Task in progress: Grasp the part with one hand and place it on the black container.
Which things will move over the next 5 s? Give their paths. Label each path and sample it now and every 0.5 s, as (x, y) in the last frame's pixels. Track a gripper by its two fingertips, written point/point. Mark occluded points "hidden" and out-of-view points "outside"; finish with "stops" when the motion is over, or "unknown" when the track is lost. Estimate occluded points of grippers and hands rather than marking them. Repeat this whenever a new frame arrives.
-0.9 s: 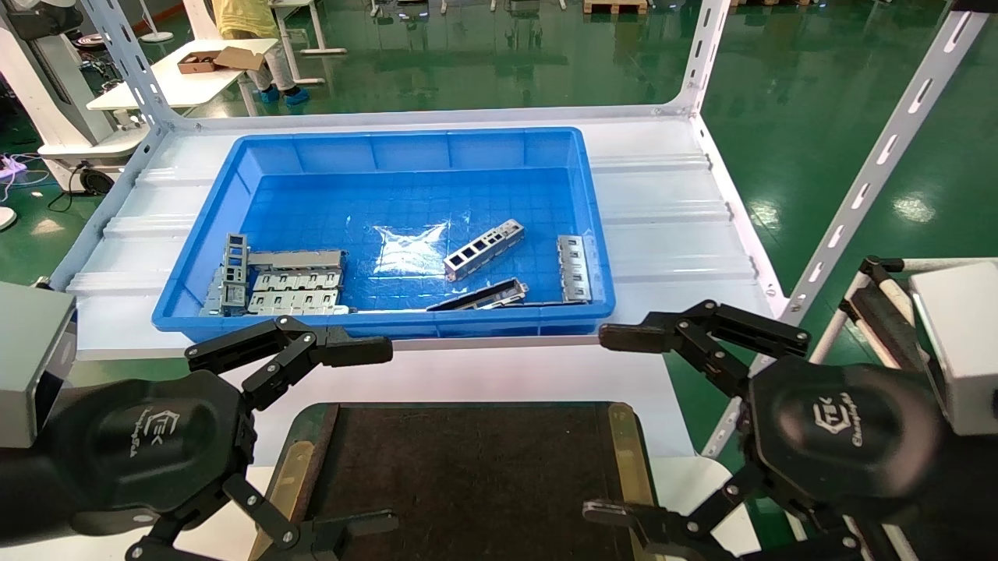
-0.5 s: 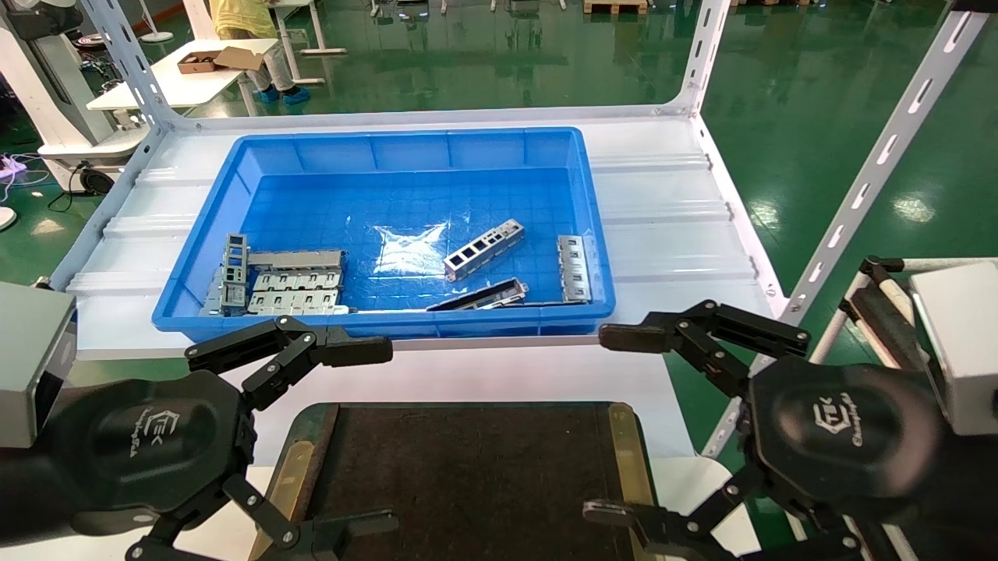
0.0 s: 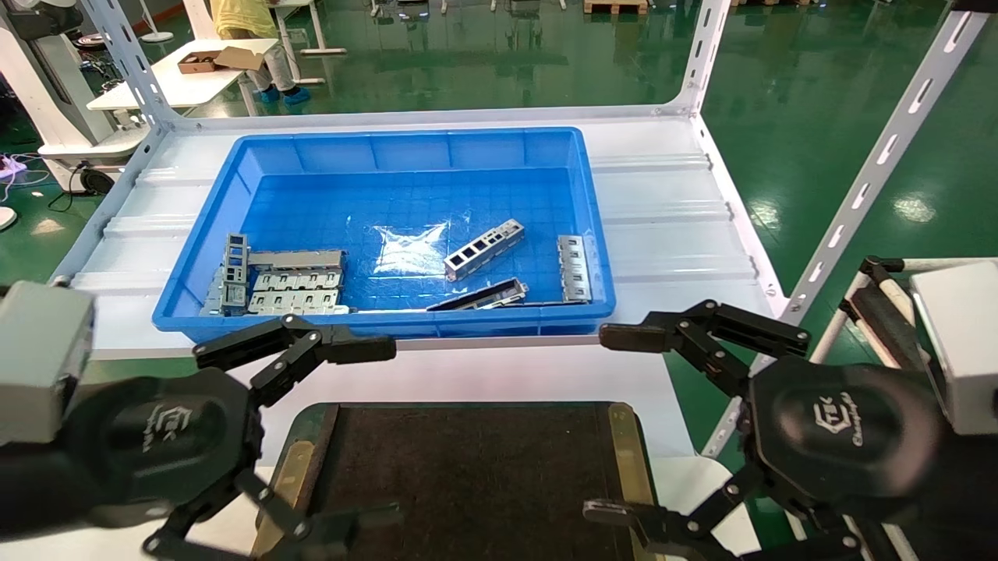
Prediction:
silver metal part with square holes: (483, 249) (483, 249) (483, 249) (483, 249) (483, 249) (483, 249) (483, 249) (482, 247) (483, 218) (486, 171) (500, 265)
robot's left gripper: (396, 463)/(386, 343) (446, 331)/(416, 250) (495, 218)/(452, 166) (509, 204)/(464, 169) (495, 243)/(452, 212) (490, 255)/(448, 227) (482, 263)/(449, 242) (476, 259)/(460, 249) (476, 219)/(466, 213) (468, 184)/(458, 177) (466, 277)/(458, 267)
robot's right gripper: (650, 495)/(651, 359) (650, 495)/(651, 359) (650, 495)/(651, 359) (650, 495)/(651, 359) (650, 495)/(651, 359) (648, 492)/(649, 362) (635, 471)/(638, 374) (624, 438)/(626, 399) (623, 422)/(623, 413) stops

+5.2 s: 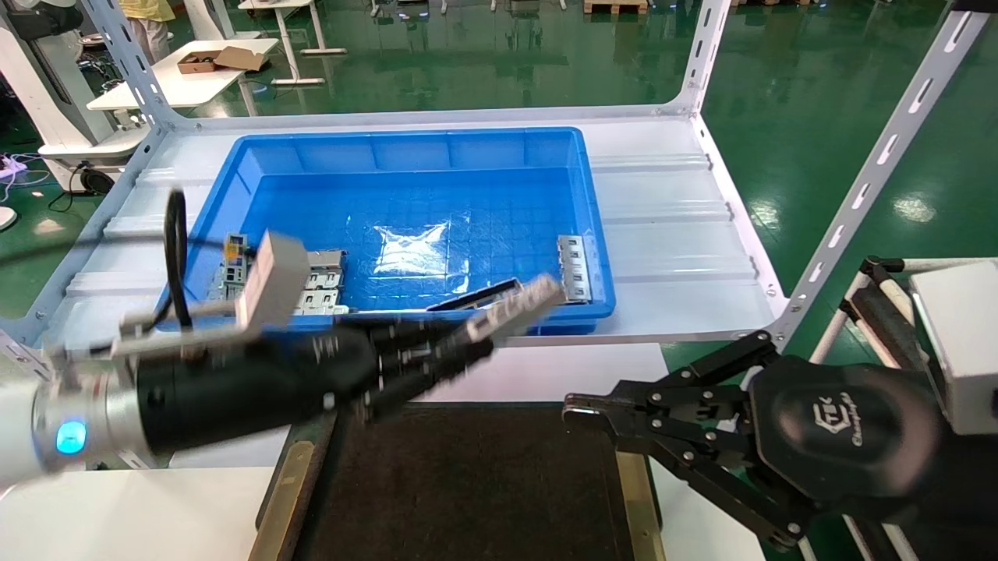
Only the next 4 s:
silver metal part with square holes: (507, 316) (476, 443) (478, 451) (478, 457) (467, 454) (465, 460) (466, 464) (468, 469) (470, 473)
robot's left gripper: (469, 342)/(461, 331) (453, 469)/(445, 459) (466, 496)/(456, 491) (473, 476)/(462, 476) (465, 473)/(455, 474) (462, 478)/(452, 480) (470, 476)/(455, 478) (489, 463)/(458, 458) (509, 492)/(466, 463)
robot's right gripper: (623, 421)/(623, 414) (623, 421)/(623, 414) (623, 421)/(623, 414) (623, 421)/(623, 414) (623, 421)/(623, 414) (623, 421)/(623, 414) (623, 427)/(624, 408) (628, 453)/(630, 387) (642, 483)/(644, 367)

